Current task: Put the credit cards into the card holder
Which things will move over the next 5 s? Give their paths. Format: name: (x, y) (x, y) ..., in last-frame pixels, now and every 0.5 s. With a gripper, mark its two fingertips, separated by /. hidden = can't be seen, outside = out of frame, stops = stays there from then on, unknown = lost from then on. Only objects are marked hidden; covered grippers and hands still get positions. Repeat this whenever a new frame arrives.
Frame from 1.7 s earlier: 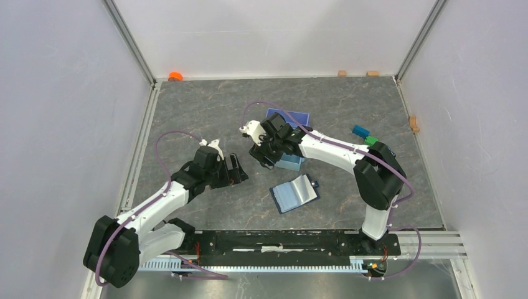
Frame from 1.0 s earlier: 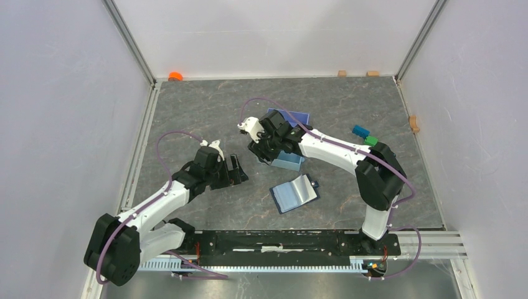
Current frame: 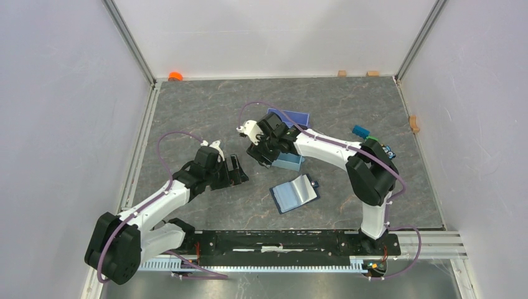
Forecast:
silver credit card with black stripe: hidden hidden hidden hidden (278, 187) (278, 197) (276, 187) (291, 182) (302, 189) stops
robot's left gripper: (229, 183)/(247, 179) (229, 183)/(247, 179) (229, 183)/(247, 179) (237, 172)/(253, 171) (269, 194)/(276, 203) (276, 205)/(276, 205) (278, 196)/(278, 196) (271, 198)/(281, 199) (269, 204)/(280, 202) (272, 203)/(280, 202) (272, 201)/(280, 200)
robot's right gripper: (261, 163)/(268, 151) (261, 160)/(264, 154) (263, 154)/(263, 154) (270, 135)/(270, 135) (277, 187)/(277, 187) (276, 194)/(278, 183) (280, 191)/(280, 190) (295, 184)/(295, 184) (305, 192)/(305, 192) stops

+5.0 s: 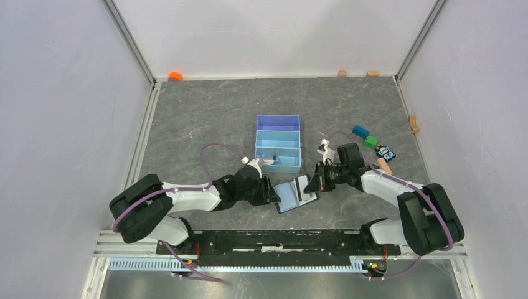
robot's right gripper: (304, 191)/(304, 191) (303, 192)/(303, 192) (302, 194)/(302, 194) (302, 193)/(302, 193) (300, 197)/(300, 197) (299, 198)/(299, 198) (297, 198)/(297, 198) (295, 198)/(295, 198) (297, 192)/(300, 193) (297, 195)/(303, 194) (290, 194)/(295, 193)

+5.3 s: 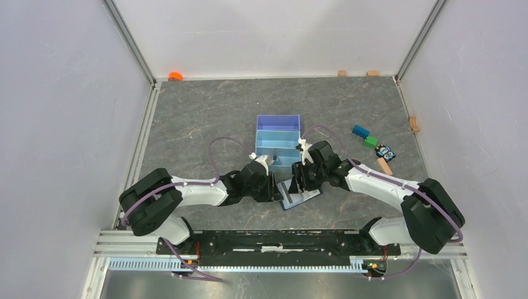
dark blue card holder: (298, 192) (297, 191) (297, 191) (297, 190) (293, 189) (287, 190) (279, 198) stops
robot's left gripper: (277, 198)/(282, 197) (267, 197)/(278, 197) (262, 198)/(274, 198) (261, 198)/(273, 198) (261, 196)/(273, 196) (265, 195)/(276, 195) (261, 193)/(273, 193) (254, 199)/(266, 197) stops
robot's right gripper: (289, 191)/(298, 189) (305, 169)/(319, 165) (311, 183)/(321, 179) (316, 181)/(318, 180) (318, 168)/(318, 168) (297, 187)/(297, 186) (286, 195)/(286, 195) (274, 205)/(280, 201) (270, 192)/(283, 183) (285, 194)/(296, 189) (278, 205)/(289, 198)

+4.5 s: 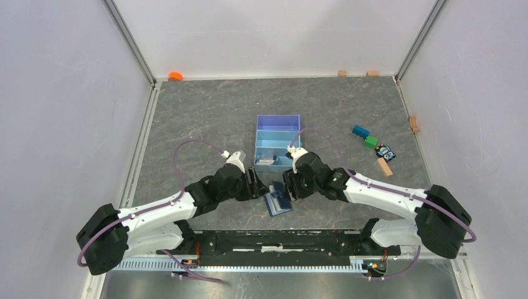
robot's left gripper: (256, 191)/(268, 189) (255, 195)/(268, 194) (263, 194)/(268, 194) (265, 194)/(267, 194) (258, 196)/(266, 196) (244, 167)/(257, 165) (243, 178)/(256, 178) (251, 194)/(262, 196) (263, 198)/(272, 200) (270, 187)/(278, 191) (270, 200)/(276, 203)
robot's right gripper: (284, 195)/(295, 190) (278, 205)/(289, 198) (280, 200)/(291, 194) (277, 201)/(283, 199) (277, 198)/(277, 198) (282, 182)/(282, 182) (284, 204)/(285, 195) (277, 220)/(287, 204) (290, 225)/(298, 220) (288, 217)/(295, 215) (292, 197)/(300, 195)

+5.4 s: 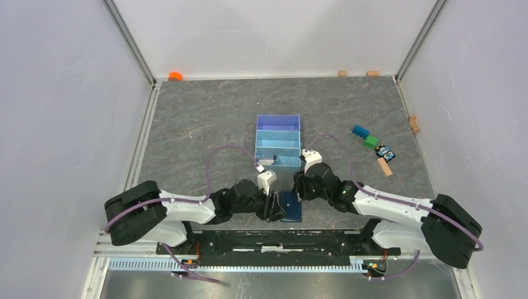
robot's left gripper: (281, 211)/(287, 215) (267, 203)/(277, 207) (262, 203)/(272, 206) (261, 203)/(271, 206) (273, 206)/(280, 212) (285, 203)/(292, 211) (288, 204)/(292, 209) (281, 197)/(285, 201) (272, 195)/(282, 198) (268, 198)/(280, 201) (261, 196)/(273, 199)
robot's right gripper: (293, 191)/(304, 187) (289, 205)/(304, 198) (277, 210)/(297, 201) (283, 213)/(303, 205) (296, 212)/(311, 203) (295, 211)/(308, 202) (294, 210)/(307, 201) (290, 207)/(303, 200) (286, 206)/(298, 199) (282, 206)/(295, 200) (281, 206)/(294, 200)

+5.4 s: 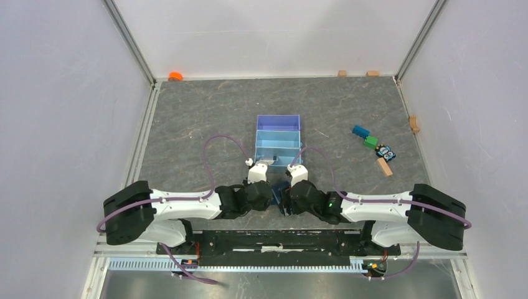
robot's left gripper: (260, 196)/(267, 198) (260, 199)/(264, 200) (257, 204)/(263, 205) (261, 202)/(263, 202) (256, 203)/(259, 203) (255, 201)/(257, 201) (257, 204)/(259, 203) (257, 204)/(260, 203) (259, 205)/(259, 205) (263, 203)/(263, 203) (260, 199)/(260, 199)

